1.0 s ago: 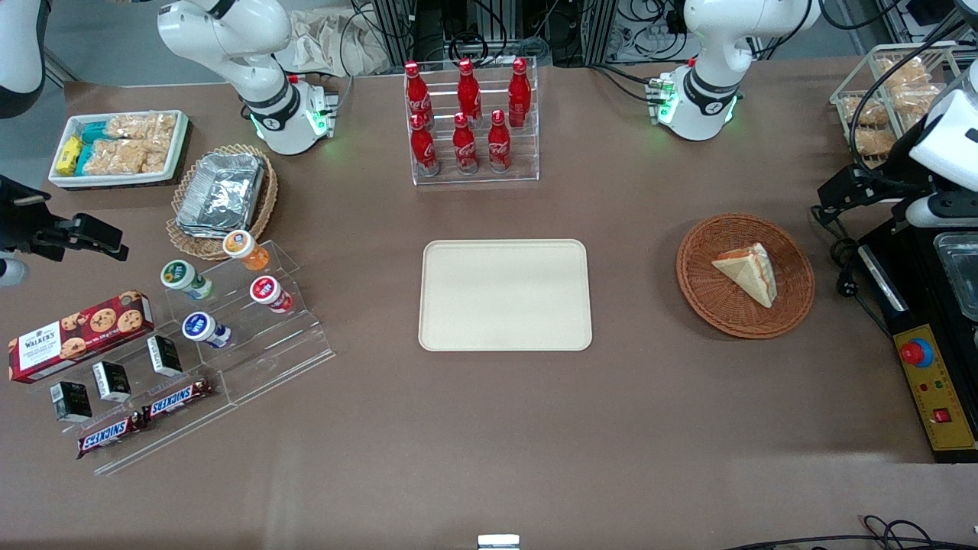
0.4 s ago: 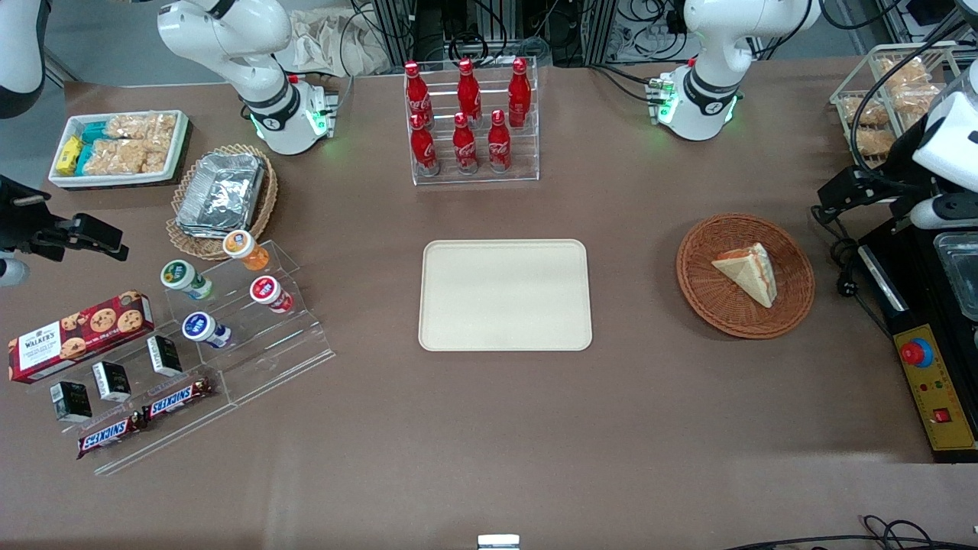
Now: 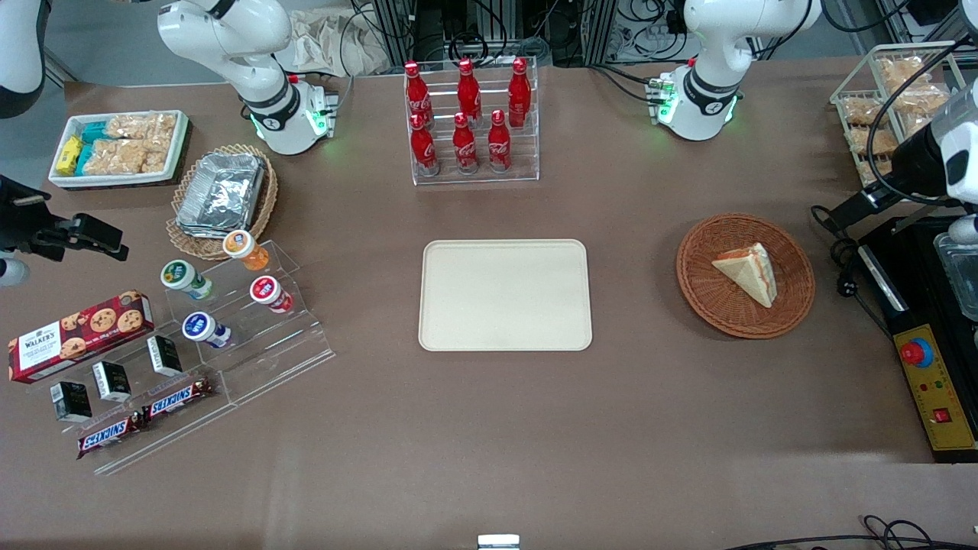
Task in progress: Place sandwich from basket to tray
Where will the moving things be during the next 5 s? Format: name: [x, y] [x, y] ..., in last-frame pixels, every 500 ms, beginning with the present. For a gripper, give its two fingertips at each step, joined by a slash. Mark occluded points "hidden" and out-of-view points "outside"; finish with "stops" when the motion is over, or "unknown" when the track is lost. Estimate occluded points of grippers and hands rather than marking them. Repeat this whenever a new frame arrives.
triangular sandwich: [749, 272] [749, 272] [749, 272] [749, 272] [749, 272] [749, 272] [767, 265] [813, 244] [814, 229] [741, 234] [637, 256]
gripper: [832, 228]/[879, 201] [809, 252]/[839, 218] [780, 259]/[804, 225] [759, 267]/[781, 235] [744, 269]/[765, 240] [737, 271]/[754, 247] [745, 268]/[753, 257] [793, 241]/[800, 233] [820, 216]/[830, 208] [717, 204]/[731, 200] [626, 229]/[640, 228]

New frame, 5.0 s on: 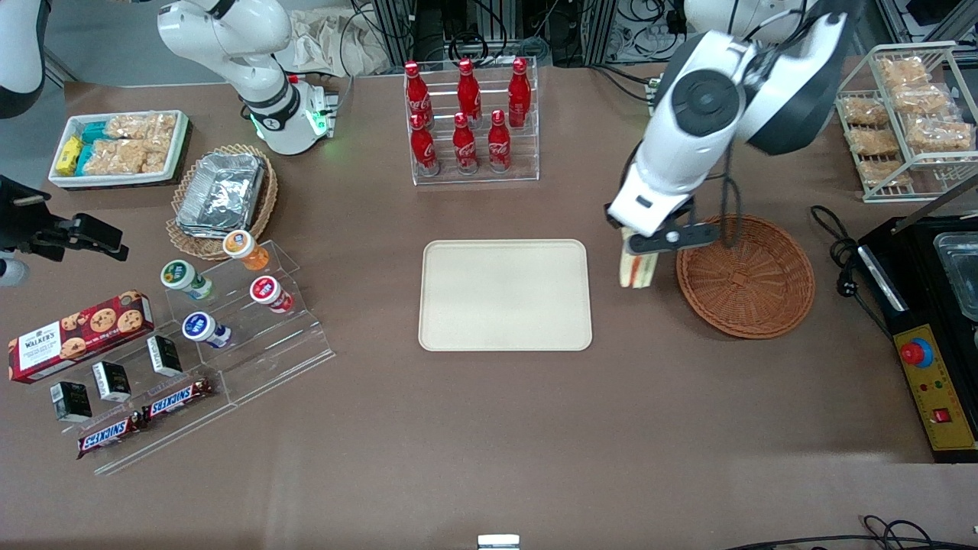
triangular sandwich: [639, 255] [587, 287] [573, 303] stops
gripper: [629, 228]/[643, 226] [583, 258]/[595, 257] [570, 277]/[581, 276] [566, 288]/[576, 287] [563, 290]/[578, 289] [549, 292]/[588, 289] [551, 291]/[594, 287] [567, 283]/[614, 269] [643, 274]/[686, 244] [738, 241]/[791, 221] [827, 195]/[887, 190]

